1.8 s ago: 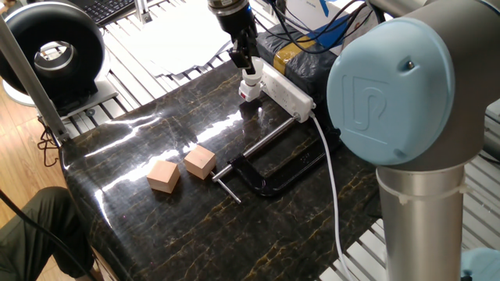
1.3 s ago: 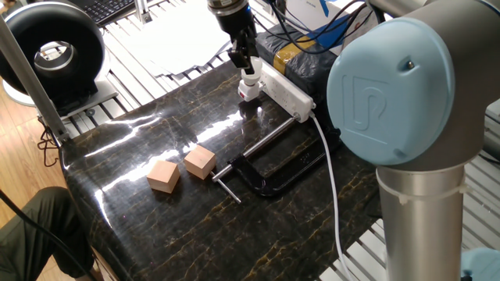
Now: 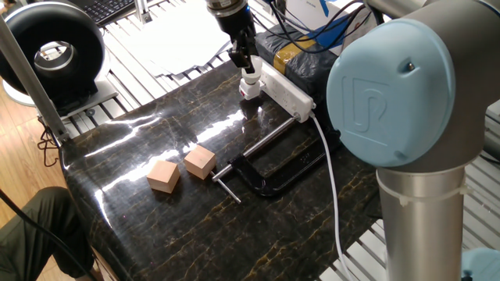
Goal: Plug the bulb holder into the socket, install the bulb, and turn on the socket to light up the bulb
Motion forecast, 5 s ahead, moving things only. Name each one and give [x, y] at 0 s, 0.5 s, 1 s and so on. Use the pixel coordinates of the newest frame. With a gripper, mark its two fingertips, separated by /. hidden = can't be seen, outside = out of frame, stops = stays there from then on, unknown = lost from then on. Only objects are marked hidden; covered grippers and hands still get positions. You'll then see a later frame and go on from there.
gripper: [252, 66]/[253, 64] [253, 69]/[254, 63] [249, 71]/[252, 59] [249, 72]/[251, 55] [248, 73]/[251, 55] [249, 72]/[251, 55] [243, 67]/[245, 58] [219, 68]/[219, 68] [210, 88]/[210, 87] [221, 94]/[221, 94] [232, 94]/[232, 94]

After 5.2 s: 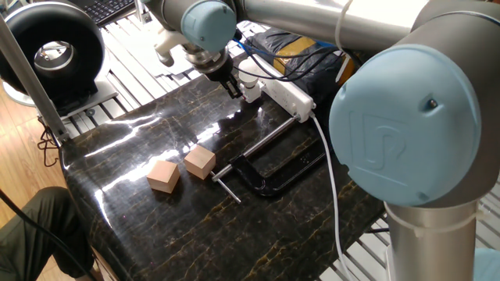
white light bulb: [248, 73] [249, 73] [249, 73] [250, 71] [253, 69] stops
gripper: [238, 95]/[238, 95] [242, 96]/[242, 95] [245, 94]/[245, 94] [249, 89]/[248, 89] [251, 89]/[251, 88] [253, 87]/[253, 87] [247, 90]/[247, 90] [239, 93]/[239, 92] [230, 80]/[227, 73] [235, 56]/[224, 41] [250, 45]/[229, 28]

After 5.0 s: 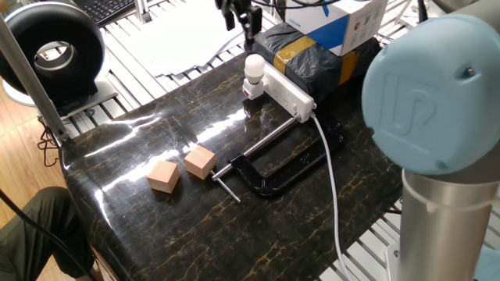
gripper: [250, 45]/[229, 28] [258, 58]/[237, 41] [263, 69]/[242, 52] [264, 72]/[244, 55] [262, 73]/[245, 58] [261, 73]/[245, 59] [260, 71]/[245, 58] [259, 71]/[246, 59] [257, 70]/[250, 64] [254, 67]/[254, 67] [253, 67]/[253, 66]

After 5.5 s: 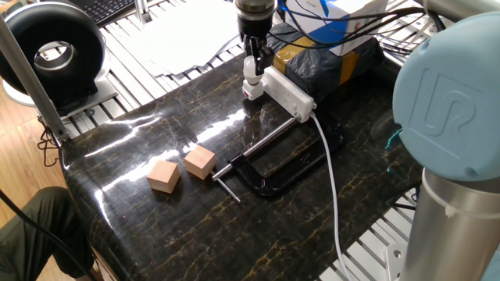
gripper: [254, 69]/[254, 68] [255, 70]/[255, 70] [256, 71]/[256, 71] [257, 73]/[257, 72] [257, 74]/[258, 74] [259, 79]/[260, 71] [257, 80]/[258, 63] [255, 77]/[255, 57] [240, 64]/[240, 61] [222, 79]/[222, 79] [223, 90]/[222, 90]

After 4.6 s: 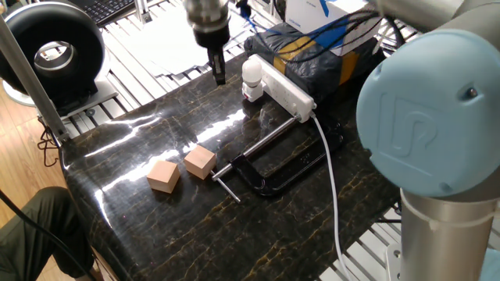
gripper: [221, 82]/[221, 82] [223, 91]/[223, 91] [232, 95]/[232, 95] [241, 94]/[241, 93] [247, 90]/[247, 90] [250, 92]/[250, 92] [253, 87]/[253, 87] [247, 90]/[247, 90] [242, 95]/[242, 95] [242, 93]/[242, 93] [253, 95]/[253, 94]

